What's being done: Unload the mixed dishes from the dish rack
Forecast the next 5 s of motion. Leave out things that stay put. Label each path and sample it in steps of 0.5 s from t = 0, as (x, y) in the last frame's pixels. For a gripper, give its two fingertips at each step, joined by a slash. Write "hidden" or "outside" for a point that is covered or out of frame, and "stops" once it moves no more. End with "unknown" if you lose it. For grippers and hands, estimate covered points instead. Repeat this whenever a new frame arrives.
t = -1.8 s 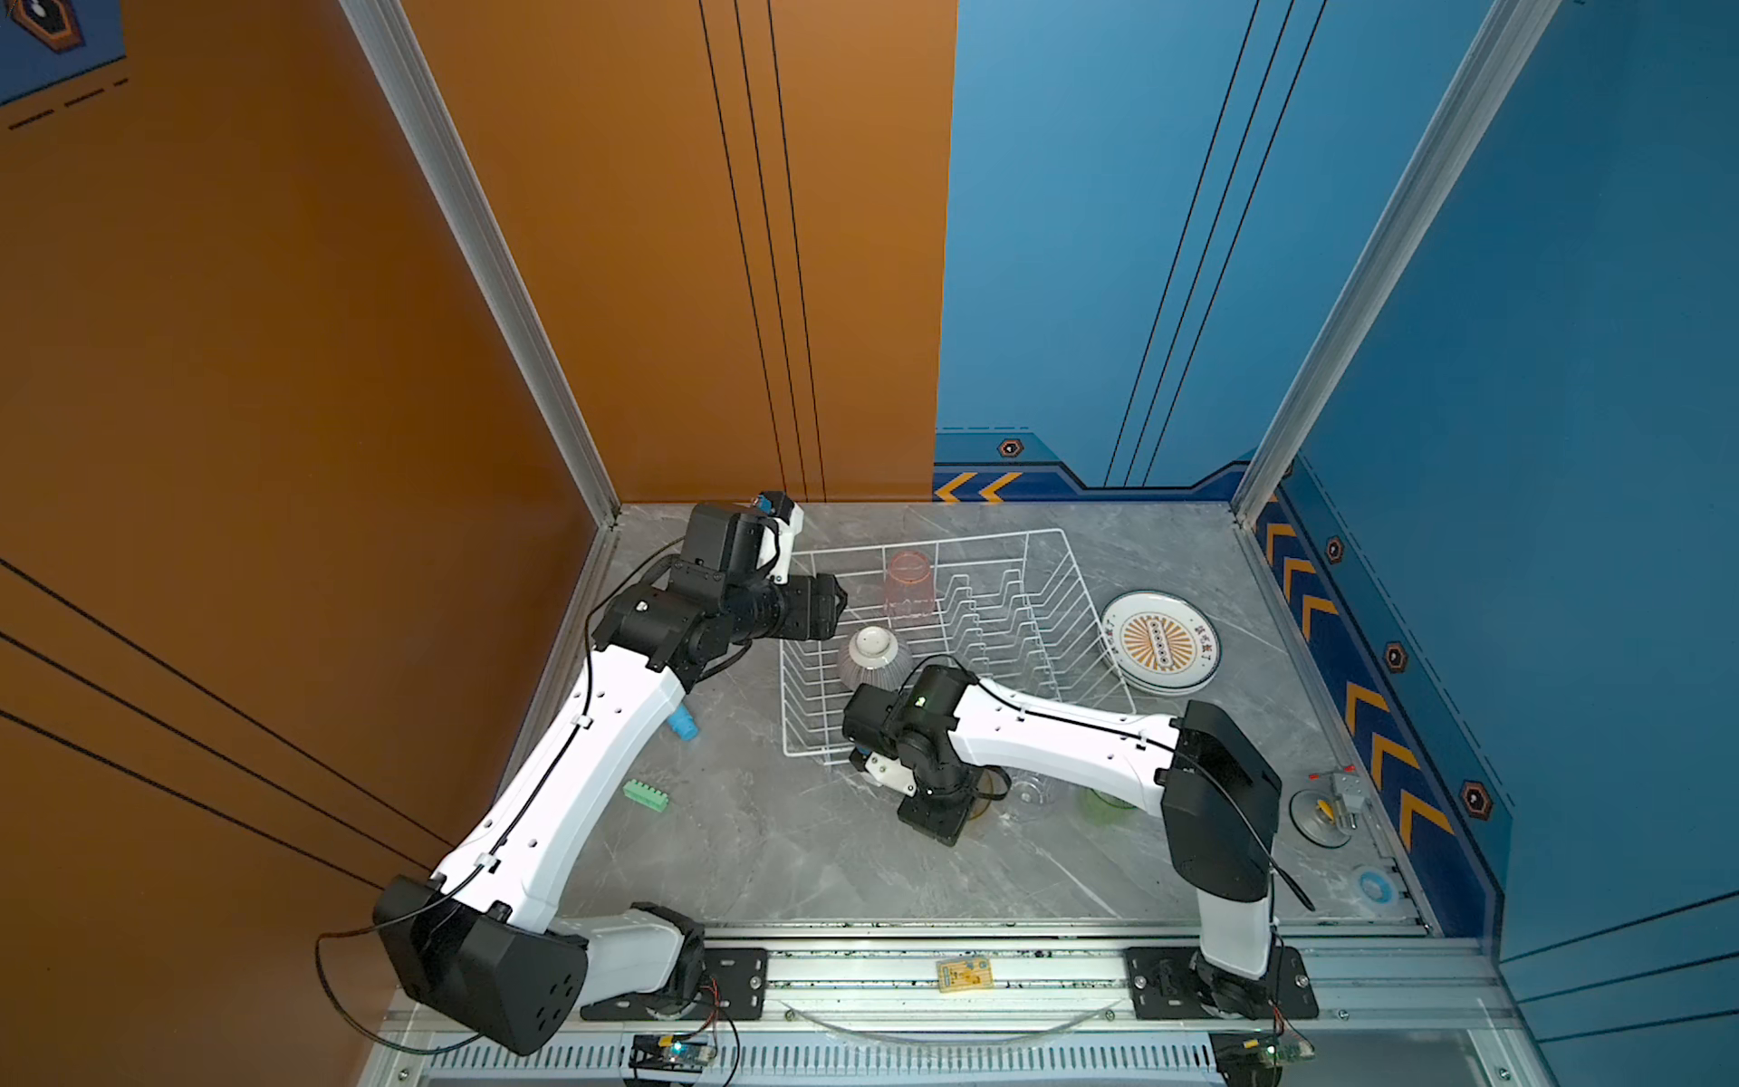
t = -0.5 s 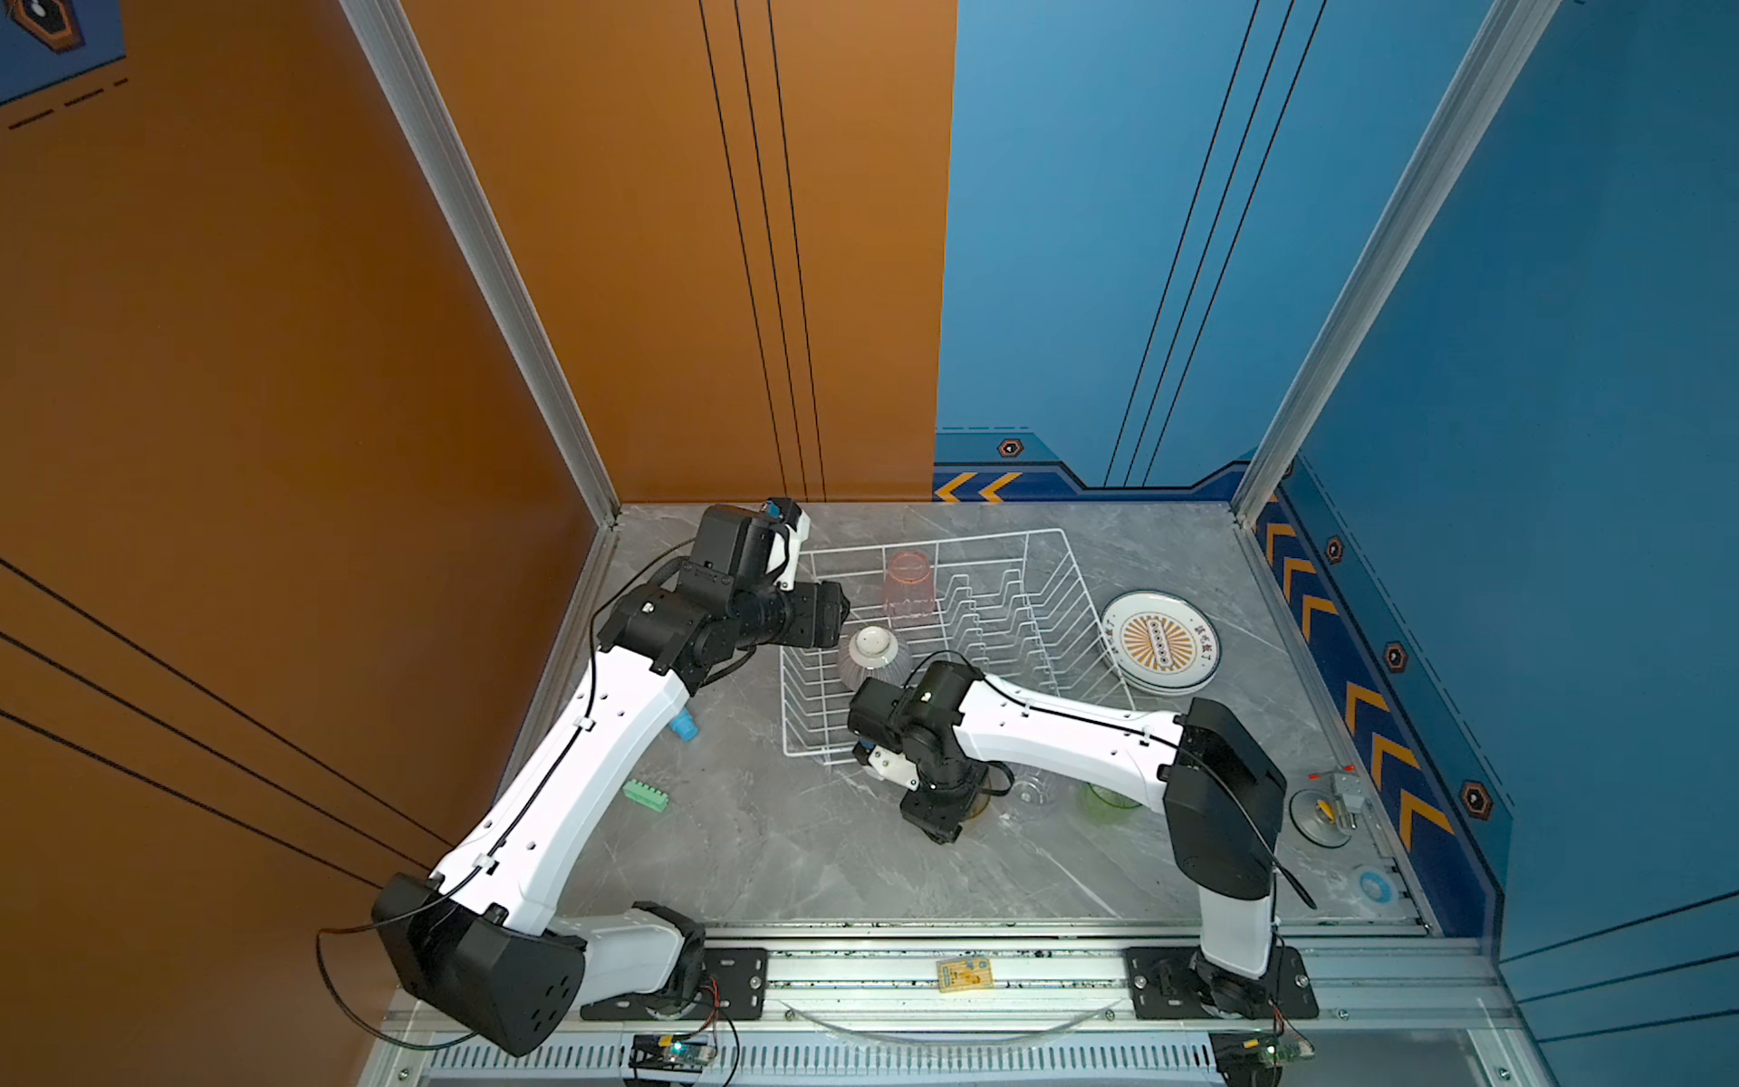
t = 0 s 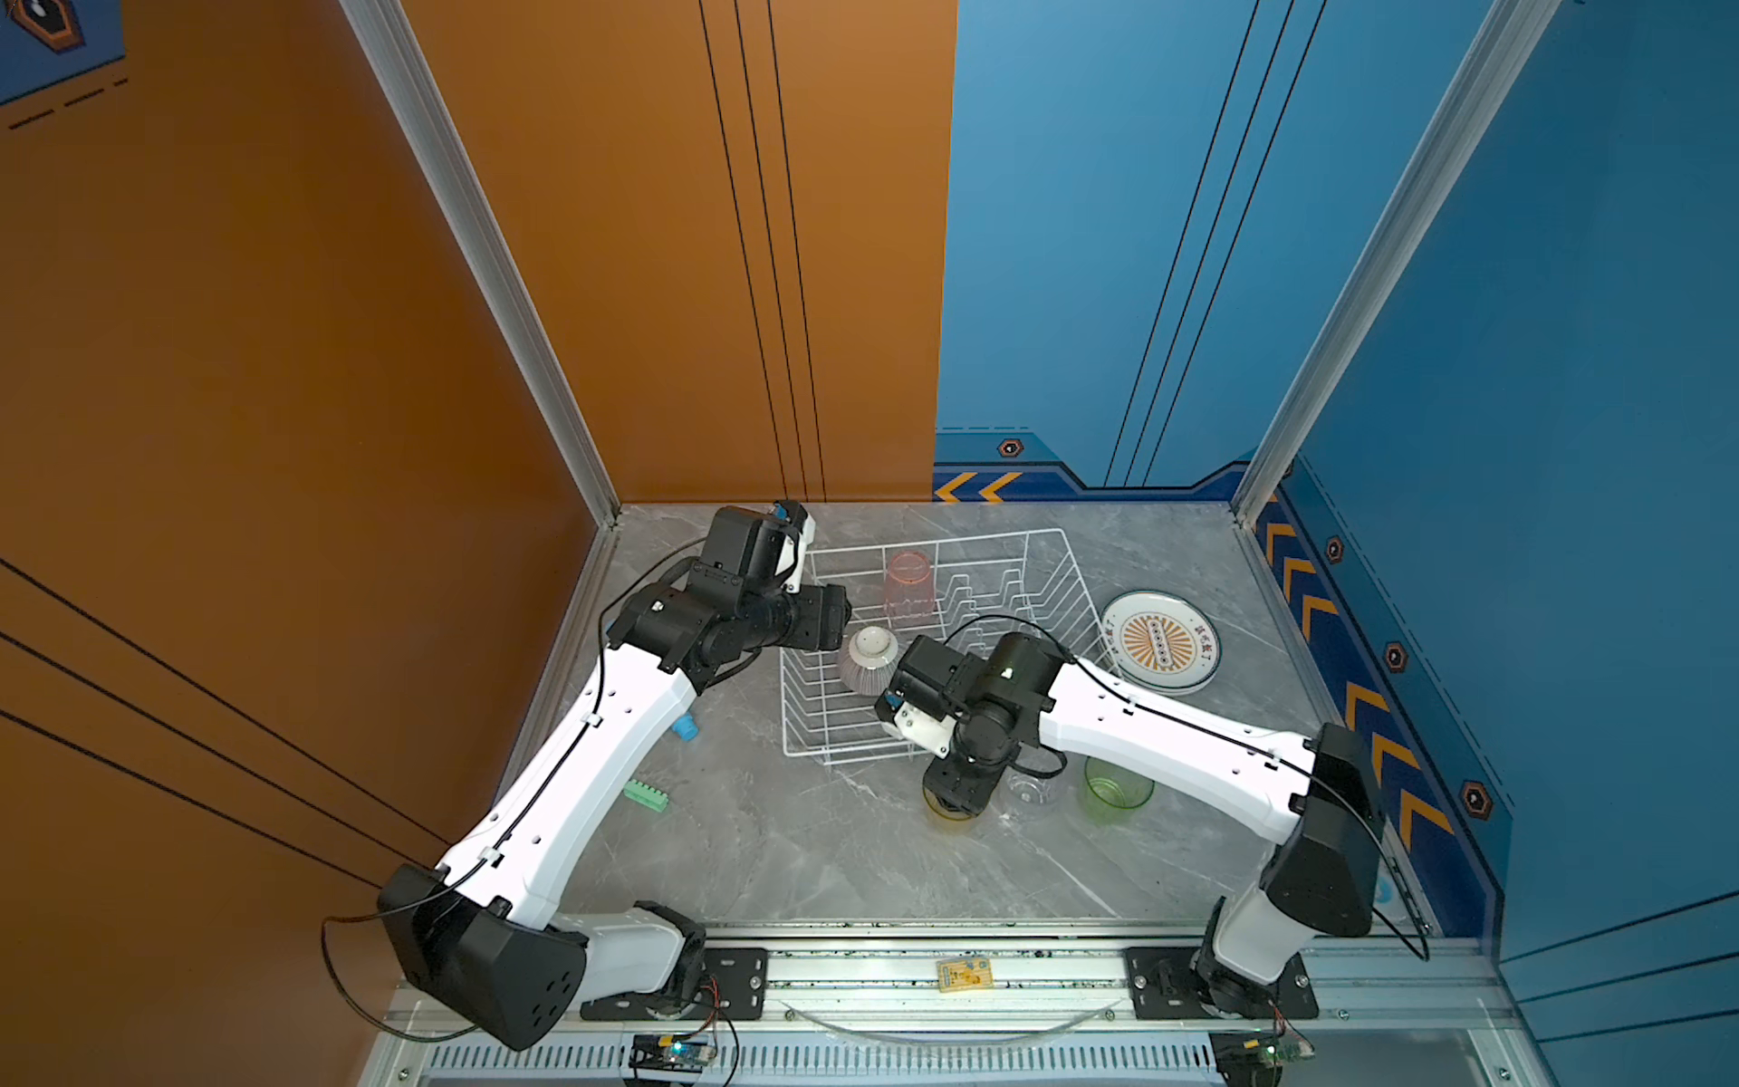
robot's left gripper: (791, 606)/(850, 613) (815, 601)/(873, 613) (861, 589)/(920, 603) (877, 578)/(933, 592) (889, 578)/(942, 588) stops
robot's right gripper: (948, 802)/(968, 767) (1012, 709)/(1053, 683) (1034, 669)/(1079, 656) (1051, 655)/(1094, 647) (1041, 649)/(1083, 641) (1038, 646)/(1079, 638) (1034, 648)/(1074, 641) (1032, 647)/(1071, 641) (1027, 644)/(1062, 642) (1018, 645)/(1046, 648) (1008, 637)/(1017, 641)

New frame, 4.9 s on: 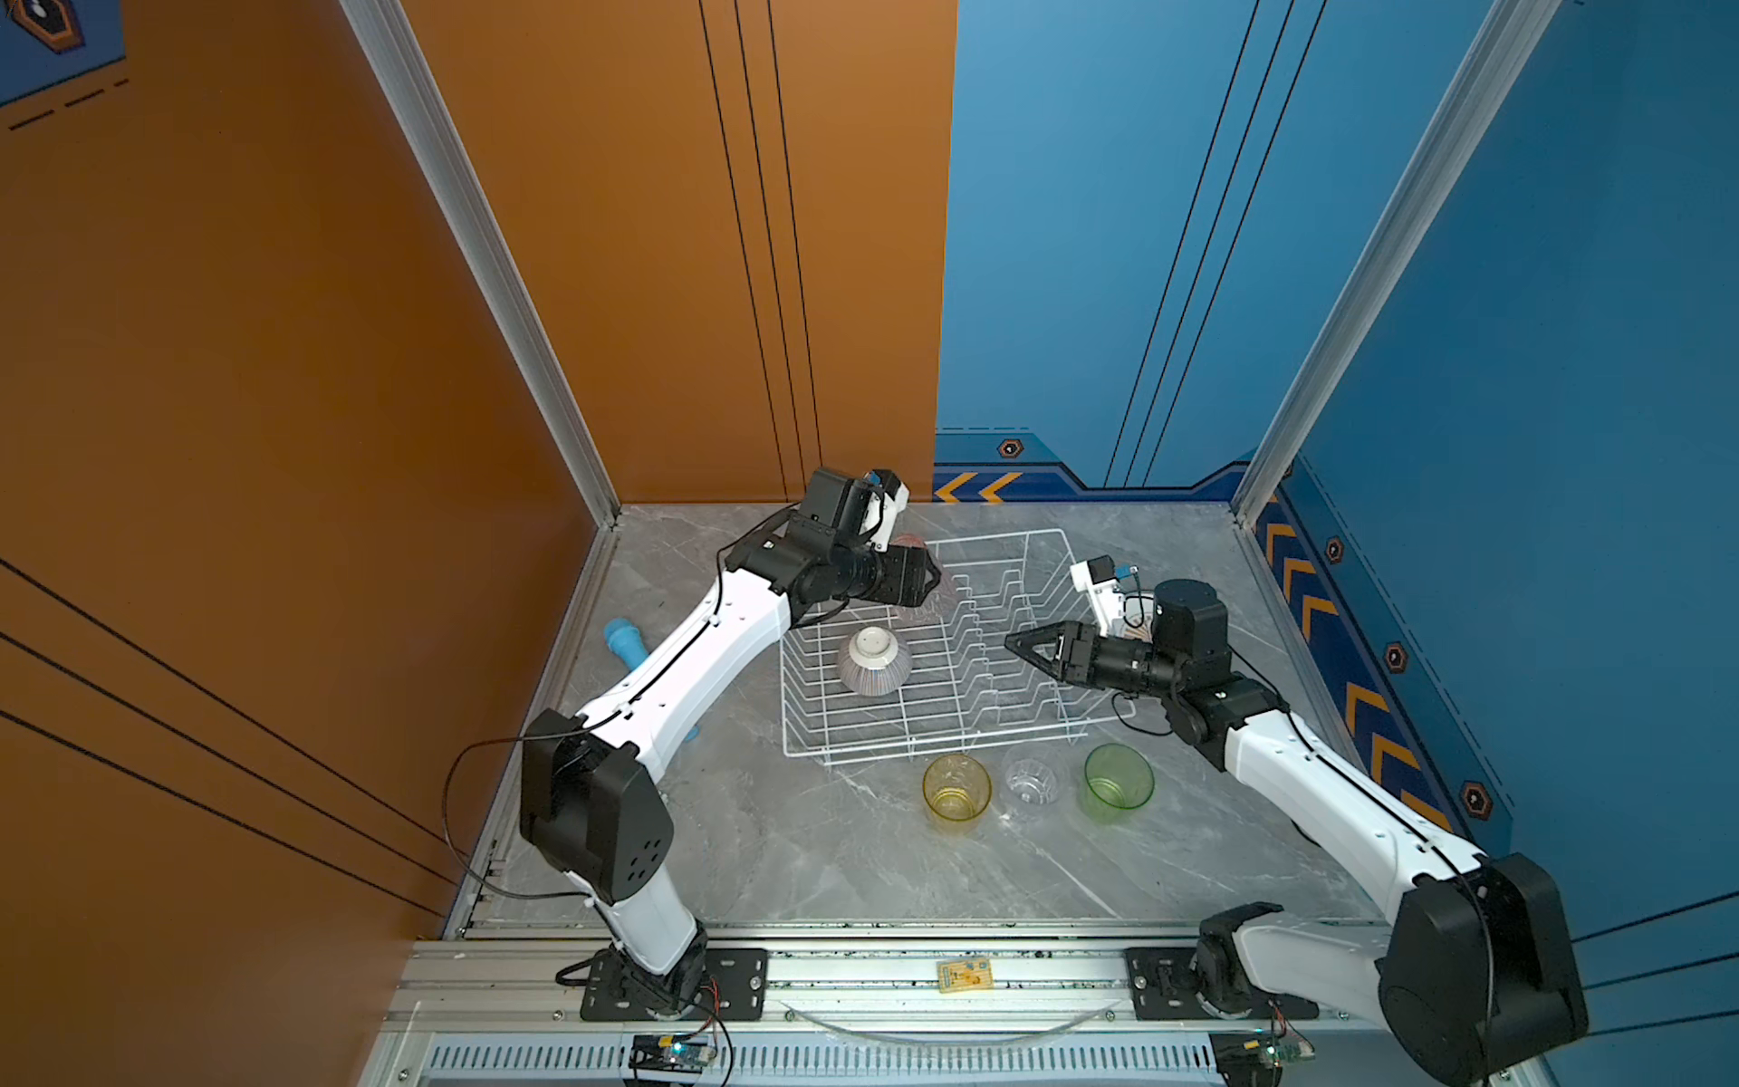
pink translucent cup: (916, 582) (933, 582) (953, 578) (978, 576) (994, 576) (999, 579) (982, 596) (933, 660) (894, 739) hidden hidden
robot's left gripper: (889, 571)/(935, 577) (905, 590)/(946, 594) (925, 571)/(959, 573) (956, 571)/(986, 573) (971, 574)/(998, 573) (976, 574)/(1001, 573) (961, 569)/(992, 572) (845, 566)/(899, 570) (779, 603)/(841, 604) (772, 607)/(834, 607) (768, 612)/(829, 612)
robot's right gripper: (1009, 641)/(1021, 646) (995, 614)/(995, 618) (989, 611)/(986, 614) (991, 593)/(986, 594) (992, 586)/(992, 586) (999, 586)/(998, 585) (987, 597)/(987, 597) (947, 656)/(947, 655) (889, 791)/(889, 789) (874, 838)/(875, 835) (877, 836)/(878, 835)

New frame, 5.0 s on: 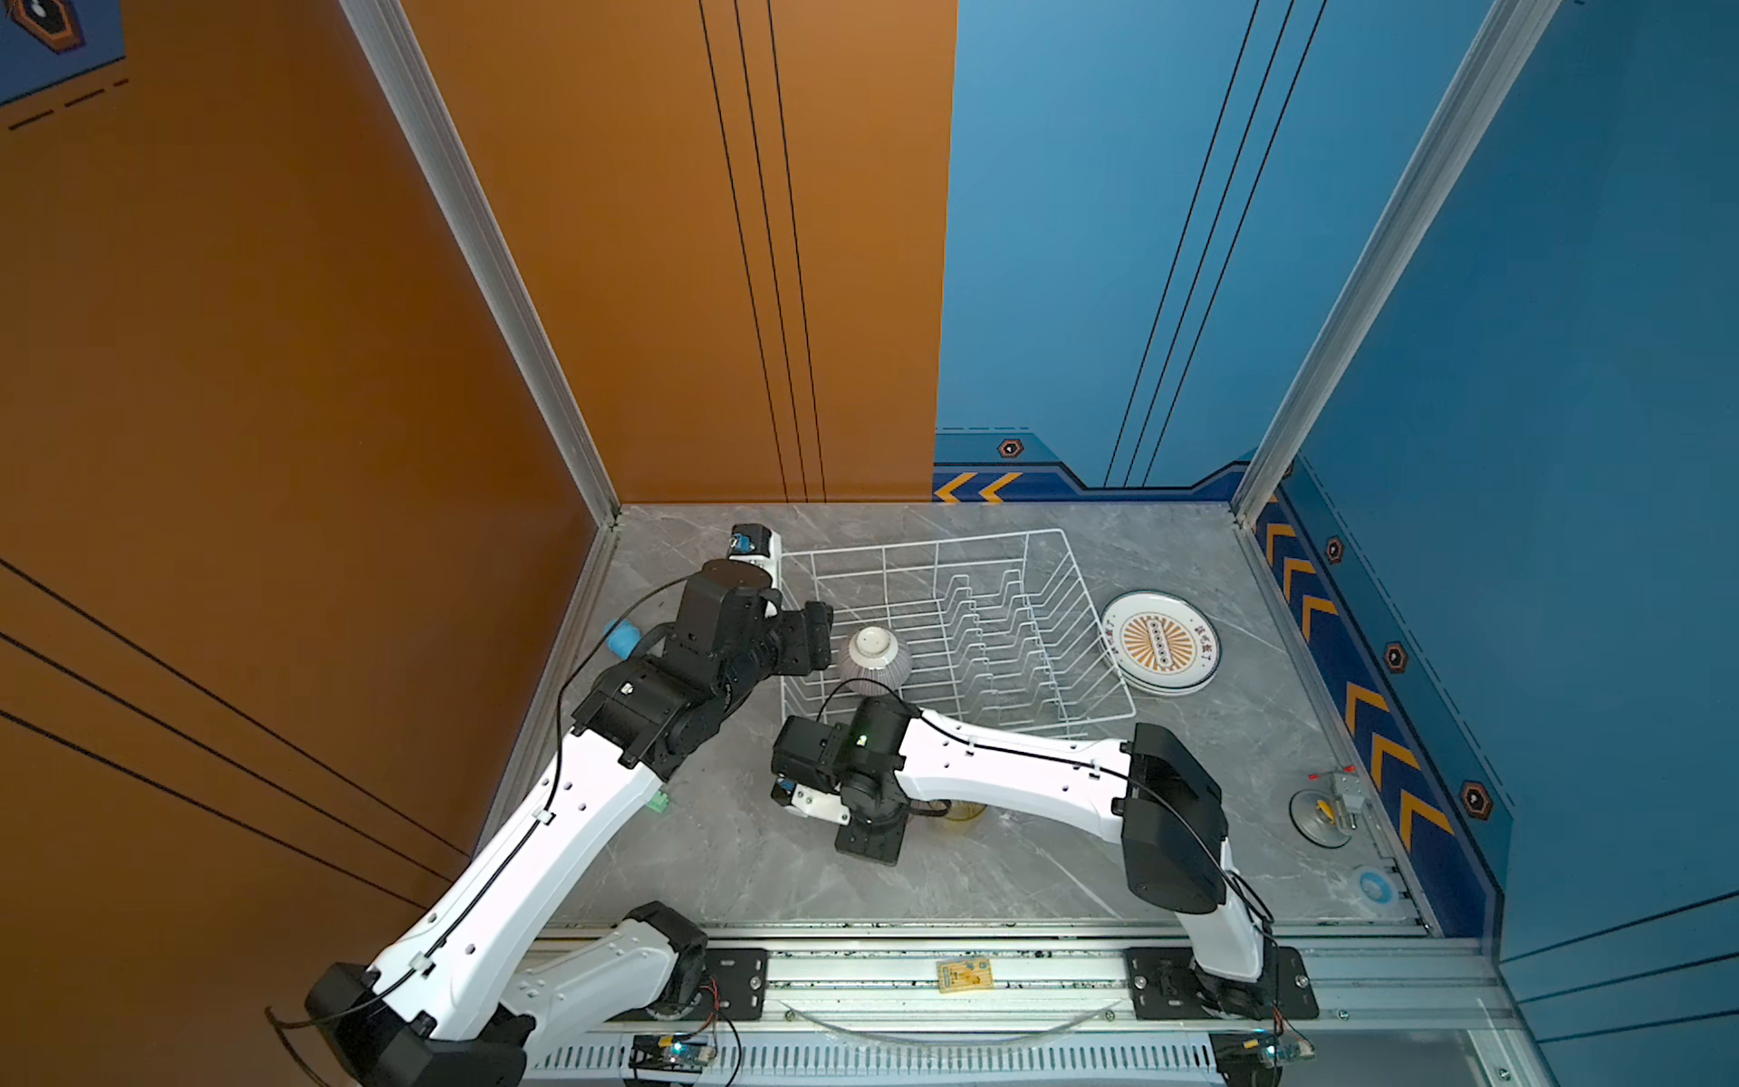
robot's left gripper: (768, 612)/(829, 612) (768, 618)/(828, 617) (768, 618)/(828, 617) (771, 619)/(830, 619) (777, 623)/(836, 623) (794, 624)/(851, 627) (833, 618)/(883, 627) (850, 630)/(897, 641) stops
robot's right gripper: (877, 836)/(878, 835) (875, 839)/(875, 837) (876, 839)/(876, 837) (876, 841)/(879, 825) (872, 837)/(882, 795) (922, 753)/(944, 712) (995, 691)/(1029, 667) (1012, 685)/(1047, 665) stops

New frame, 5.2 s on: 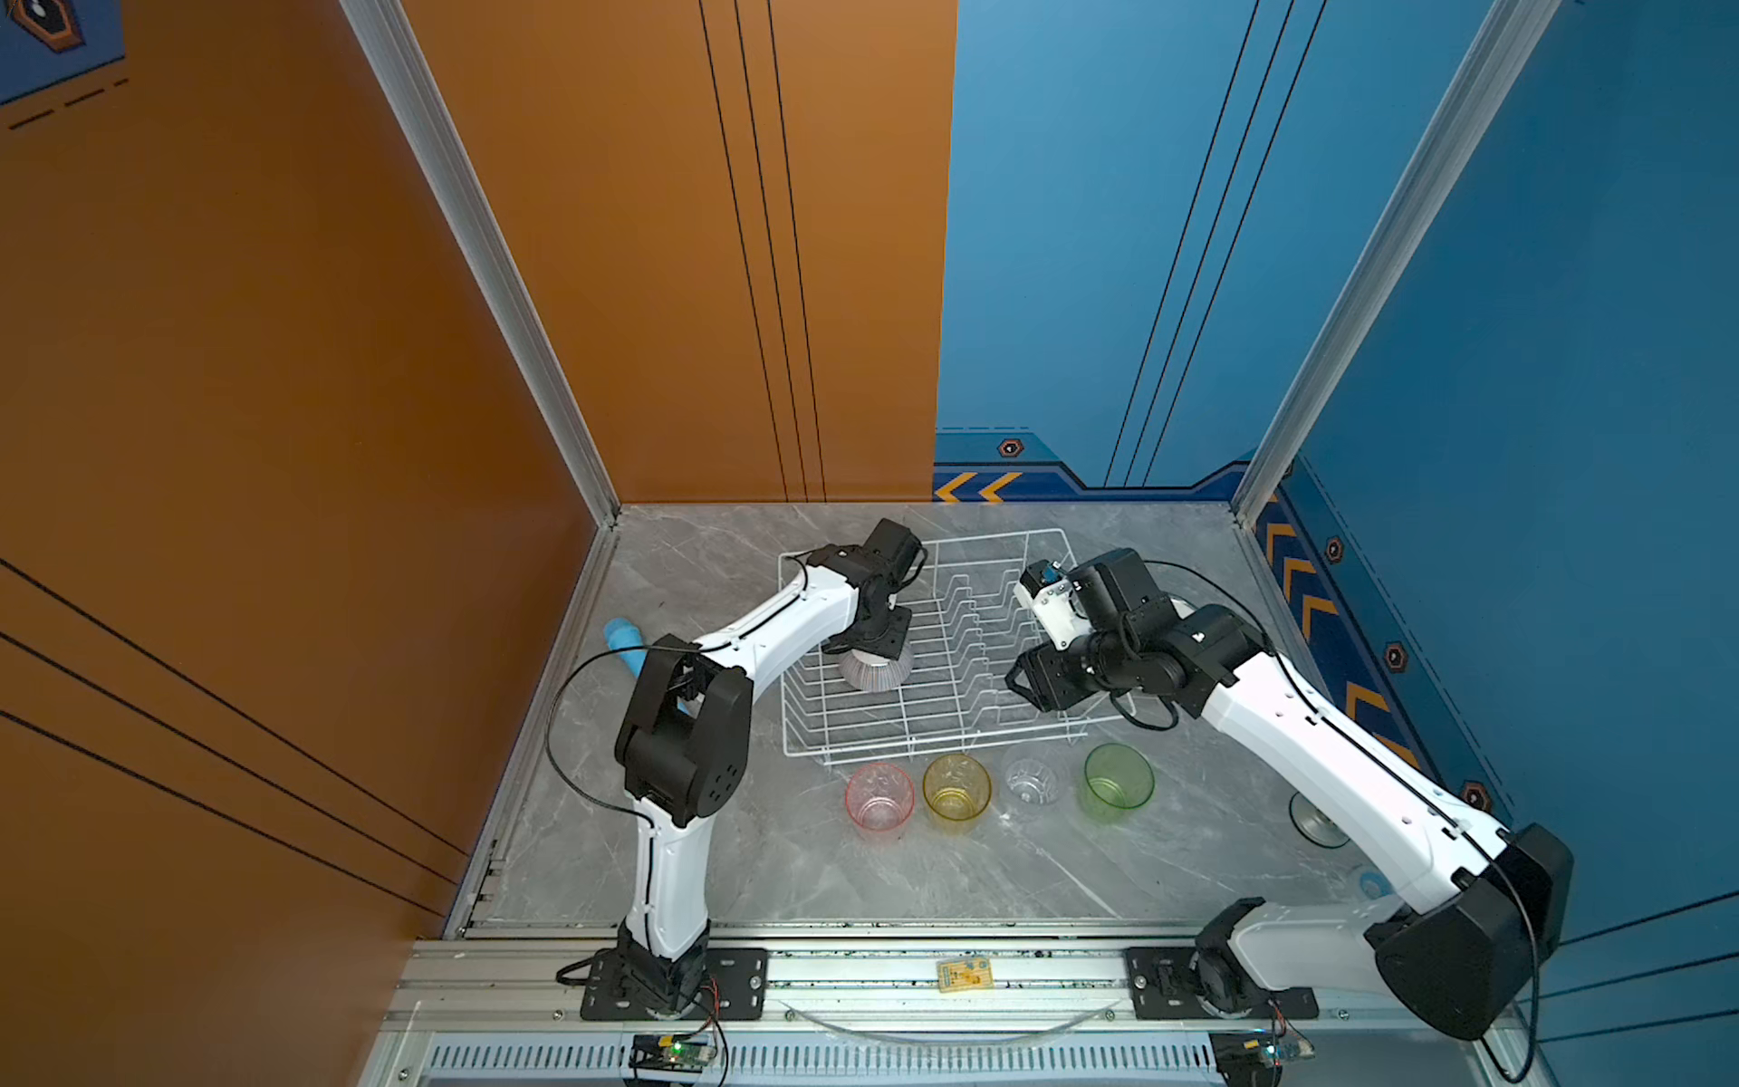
ribbed ceramic bowl: (875, 658) (874, 658) (872, 658) (879, 653) (889, 646) (903, 638) (920, 633) (939, 627) (956, 621) (968, 617) (975, 614)
robot's left gripper: (859, 637)/(891, 647) (859, 636)/(889, 644) (856, 638)/(886, 646) (861, 633)/(892, 640) (865, 623)/(896, 629) (876, 618)/(906, 623) (885, 611)/(915, 616) (903, 607)/(932, 610) (918, 598)/(945, 601) (929, 600)/(956, 603) (934, 595)/(960, 597)
robot's right gripper: (1012, 680)/(1047, 662) (1009, 680)/(1044, 662) (1003, 678)/(1036, 664) (986, 682)/(1014, 674) (974, 684)/(995, 681) (970, 676)/(985, 676) (970, 671)/(980, 673) (969, 663)/(977, 666) (973, 642)/(976, 645) (974, 618)/(972, 622) (974, 611)/(972, 614)

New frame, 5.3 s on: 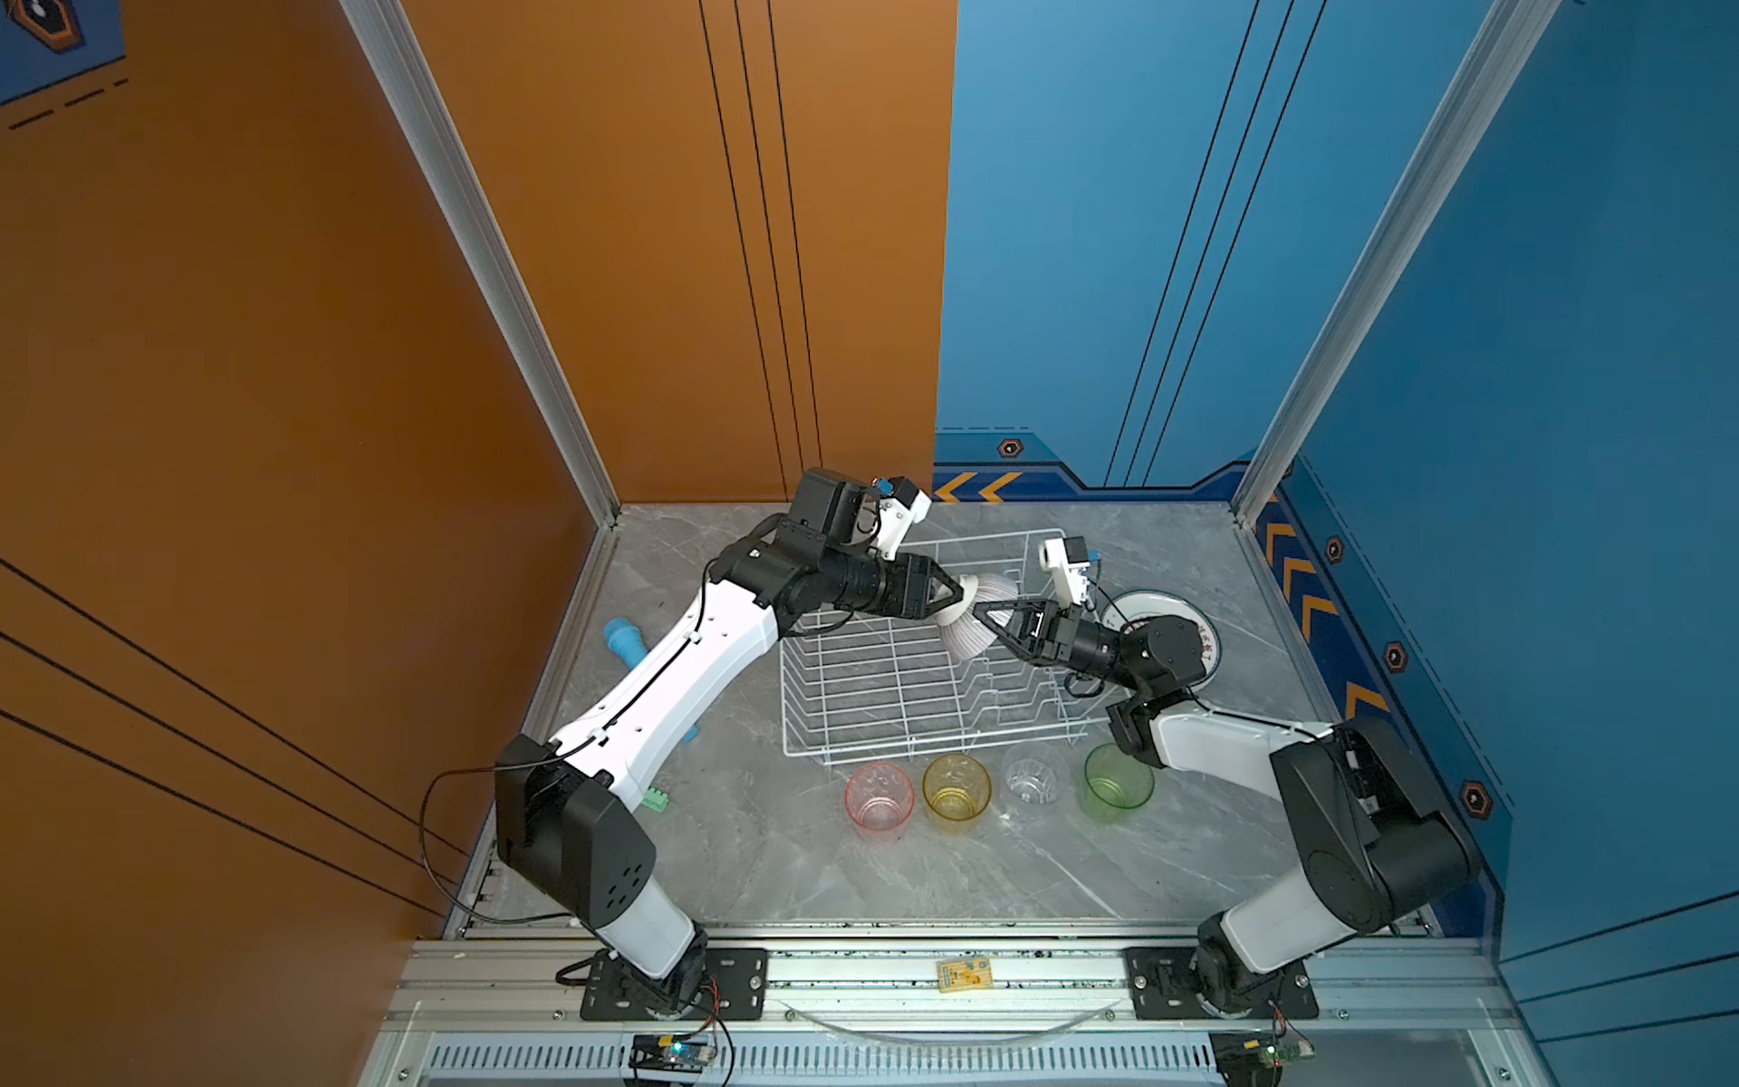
ribbed ceramic bowl: (978, 614) (965, 620) (951, 625) (937, 630) (831, 772) (817, 799) (802, 826) (797, 819) (794, 806) stops
robot's left gripper: (937, 594)/(963, 596) (941, 584)/(966, 588) (866, 588)/(905, 592) (758, 628)/(805, 627) (708, 643)/(754, 634) (702, 643)/(747, 632) stops
robot's right gripper: (975, 610)/(974, 610) (973, 611)/(973, 612) (970, 606)/(969, 606) (929, 639)/(929, 638) (837, 799)/(837, 797) (813, 885)/(813, 882) (808, 887)/(808, 884) (807, 861)/(806, 859) (812, 850)/(811, 847) (810, 840)/(809, 837) (811, 845)/(806, 825)

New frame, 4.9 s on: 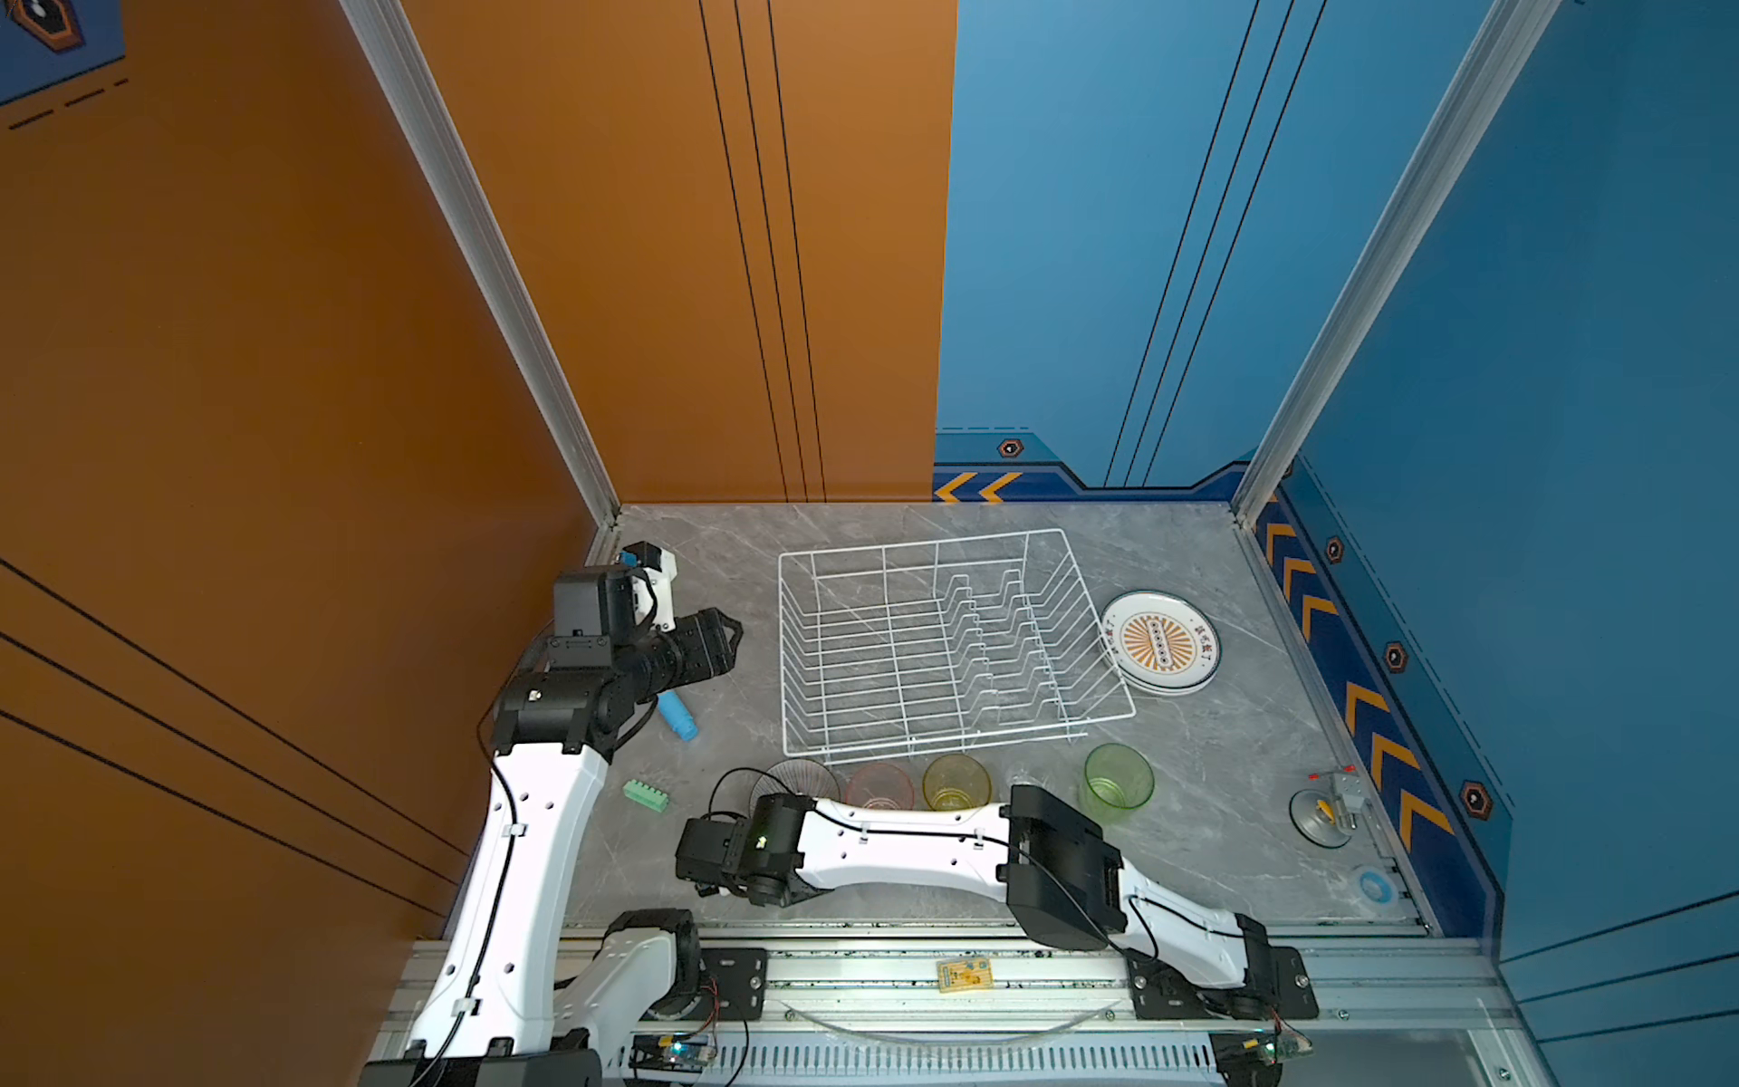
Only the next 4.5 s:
robot's left gripper: (693, 642)/(739, 629) (693, 642)/(739, 629) (694, 642)/(740, 630) (695, 643)/(741, 630) (693, 652)/(740, 639) (688, 667)/(735, 654) (682, 673)/(744, 666) (699, 656)/(761, 658) stops
robot's right gripper: (810, 843)/(807, 830) (811, 850)/(803, 819) (798, 839)/(790, 799) (796, 838)/(792, 793) (919, 688)/(946, 642) (1137, 632)/(1202, 631) (1190, 643)/(1251, 661) (1195, 651)/(1253, 674) (1182, 654)/(1239, 676) (1148, 651)/(1209, 665)

